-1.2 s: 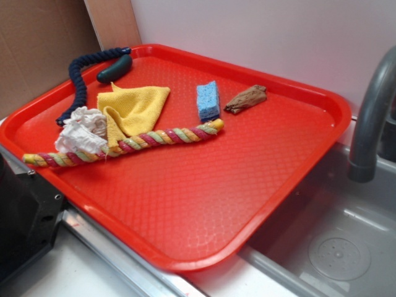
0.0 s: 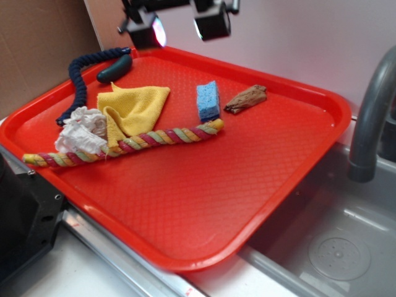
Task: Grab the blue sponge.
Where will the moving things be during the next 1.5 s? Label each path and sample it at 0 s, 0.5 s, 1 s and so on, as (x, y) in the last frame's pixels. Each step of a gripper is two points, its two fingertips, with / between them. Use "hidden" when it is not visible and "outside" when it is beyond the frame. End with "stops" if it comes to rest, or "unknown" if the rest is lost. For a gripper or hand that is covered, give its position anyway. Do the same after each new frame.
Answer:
blue sponge: (208, 101) (208, 101) (205, 103) (186, 100)
robot's right gripper: (159, 45)/(211, 36) (186, 94)/(231, 82) (191, 109)/(234, 100) (181, 113)/(212, 110)

